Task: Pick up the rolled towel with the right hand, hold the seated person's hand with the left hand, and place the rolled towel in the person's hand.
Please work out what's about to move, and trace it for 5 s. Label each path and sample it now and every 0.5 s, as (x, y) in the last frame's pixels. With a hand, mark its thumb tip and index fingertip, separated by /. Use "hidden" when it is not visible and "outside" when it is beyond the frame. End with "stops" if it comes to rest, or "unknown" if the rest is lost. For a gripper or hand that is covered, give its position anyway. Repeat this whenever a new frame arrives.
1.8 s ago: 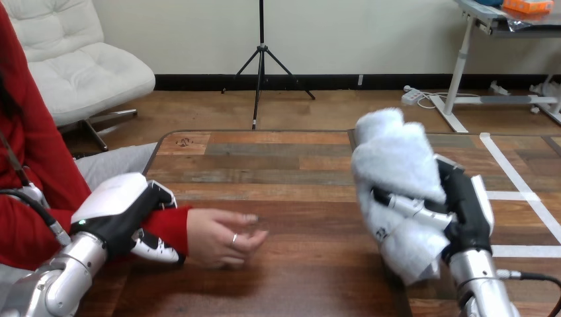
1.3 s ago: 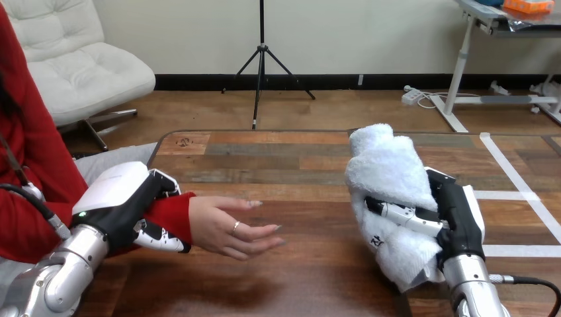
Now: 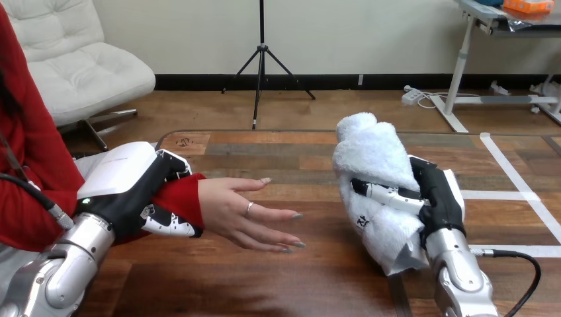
rolled white towel: (380, 193) (367, 187) (354, 182) (333, 175) (317, 169) (303, 170) (294, 170) (291, 165) (293, 162) (294, 159) (292, 156)
left robot hand: (199, 232)/(190, 176) (201, 231)/(191, 175) (202, 229)/(192, 174) (202, 229)/(192, 174) (204, 226)/(192, 171) (204, 223)/(192, 169) (204, 222)/(191, 167) (205, 218)/(190, 165) (207, 209)/(190, 155) (208, 201)/(189, 147) (207, 198)/(186, 143)
right robot hand: (352, 184)/(373, 165) (339, 179)/(361, 159) (326, 173)/(349, 153) (305, 168)/(327, 145) (289, 164)/(311, 139) (275, 166)/(297, 138) (266, 168)/(288, 137) (264, 163)/(285, 132) (267, 161)/(287, 130) (269, 159)/(289, 127) (267, 159)/(286, 124)
human hand: (270, 180)/(301, 215) (270, 179)/(303, 213) (271, 178)/(305, 211) (270, 175)/(305, 209) (265, 166)/(307, 201) (260, 162)/(312, 197) (255, 161)/(312, 198) (253, 157)/(302, 173) (252, 146)/(304, 150) (251, 136)/(305, 131) (249, 131)/(304, 129)

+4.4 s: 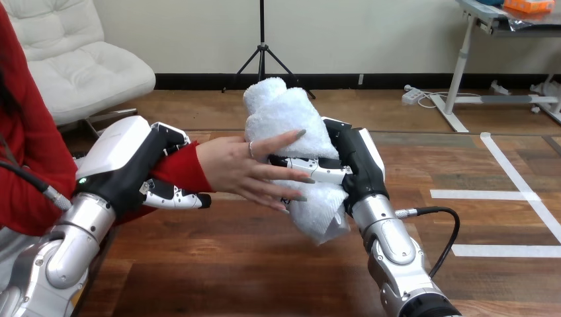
rolled white towel: (295, 159) (292, 157) (290, 154) (289, 151) (289, 149) (289, 151) (290, 153) stops
left robot hand: (209, 201)/(189, 148) (207, 198)/(187, 144) (206, 195)/(184, 140) (205, 191)/(181, 136) (204, 188)/(179, 133) (204, 188)/(180, 133) (205, 188)/(182, 133) (206, 188)/(183, 133) (208, 186)/(184, 131) (207, 180)/(183, 128) (207, 174)/(181, 124)
right robot hand: (269, 159)/(289, 128) (267, 159)/(287, 125) (266, 158)/(285, 122) (266, 158)/(284, 119) (266, 159)/(283, 117) (266, 159)/(284, 119) (266, 160)/(285, 121) stops
human hand: (252, 137)/(305, 131) (249, 132)/(304, 129) (247, 127)/(301, 125) (246, 123)/(295, 119) (245, 120)/(290, 114) (245, 122)/(289, 116) (245, 124)/(288, 118) (246, 124)/(288, 118) (246, 123)/(289, 116) (247, 121)/(291, 115) (247, 117)/(293, 114)

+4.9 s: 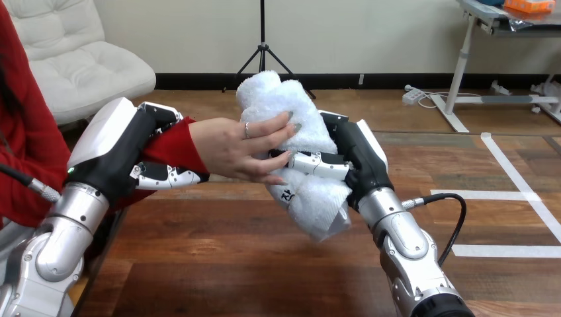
rolled white towel: (294, 154) (292, 158) (291, 161) (289, 161) (284, 161) (281, 162) (276, 160) (270, 144) (262, 125) (252, 105) (258, 92)
left robot hand: (207, 176)/(182, 125) (208, 167)/(177, 119) (210, 158)/(174, 113) (211, 152)/(174, 108) (213, 150)/(174, 107) (213, 149)/(174, 106) (212, 146)/(172, 104) (209, 139)/(163, 97) (198, 130)/(162, 89) (177, 121)/(154, 73) (168, 127)/(142, 73)
right robot hand: (269, 155)/(288, 120) (270, 157)/(287, 124) (271, 159)/(288, 127) (271, 160)/(289, 129) (270, 163)/(291, 130) (271, 164)/(293, 132) (283, 161)/(296, 136) (308, 145)/(301, 132) (334, 134)/(306, 128) (357, 133)/(315, 126) (377, 137)/(327, 128)
human hand: (247, 119)/(293, 114) (248, 111)/(292, 113) (248, 103)/(290, 110) (248, 97)/(289, 106) (247, 94)/(286, 104) (247, 93)/(284, 102) (244, 90)/(281, 99) (237, 80)/(273, 86) (225, 75)/(266, 74) (210, 79)/(261, 67) (217, 87)/(274, 77)

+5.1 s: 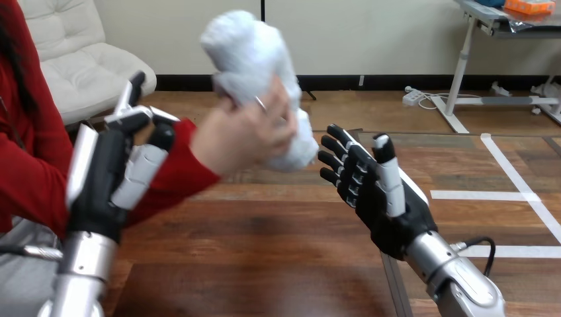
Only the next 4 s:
rolled white towel: (259, 90) (283, 101) (295, 99) (314, 107) (332, 109) (334, 109) (322, 107) (310, 106) (300, 105)
left robot hand: (167, 129)/(141, 74) (194, 157)/(168, 100) (191, 174)/(168, 116) (201, 204)/(188, 140) (223, 236)/(213, 159) (216, 248)/(202, 166) (219, 247)/(207, 169) (222, 245)/(211, 172) (224, 244)/(215, 174)
right robot hand: (381, 137)/(330, 128) (397, 145)/(338, 129) (415, 164)/(352, 140) (430, 190)/(366, 158) (445, 213)/(379, 180) (456, 214)/(382, 180) (464, 211)/(378, 179) (472, 207)/(374, 178) (479, 205)/(371, 178)
human hand: (219, 88)/(278, 80) (248, 112)/(309, 115) (258, 116)/(327, 123) (281, 147)/(356, 145) (311, 152)/(387, 153) (330, 151)/(395, 161) (318, 149)/(382, 152) (306, 146)/(368, 144) (297, 144)/(358, 137)

